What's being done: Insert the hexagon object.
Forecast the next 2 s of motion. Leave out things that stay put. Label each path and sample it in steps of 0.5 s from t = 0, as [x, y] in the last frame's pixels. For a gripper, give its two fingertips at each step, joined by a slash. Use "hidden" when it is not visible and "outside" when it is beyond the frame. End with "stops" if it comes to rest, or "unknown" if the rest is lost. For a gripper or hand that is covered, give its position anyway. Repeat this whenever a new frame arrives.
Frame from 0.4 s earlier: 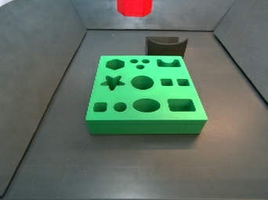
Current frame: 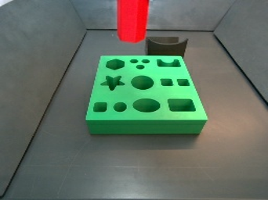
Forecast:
red hexagonal peg: [132, 16] [123, 25] [110, 35] [113, 46] [123, 58]
green block with shaped holes: [145, 93] [145, 93] [145, 93] [145, 93] [152, 95]
robot gripper: outside [109, 19]/[137, 23] [98, 29]/[121, 36] [102, 40]/[124, 46] [113, 54]/[133, 60]

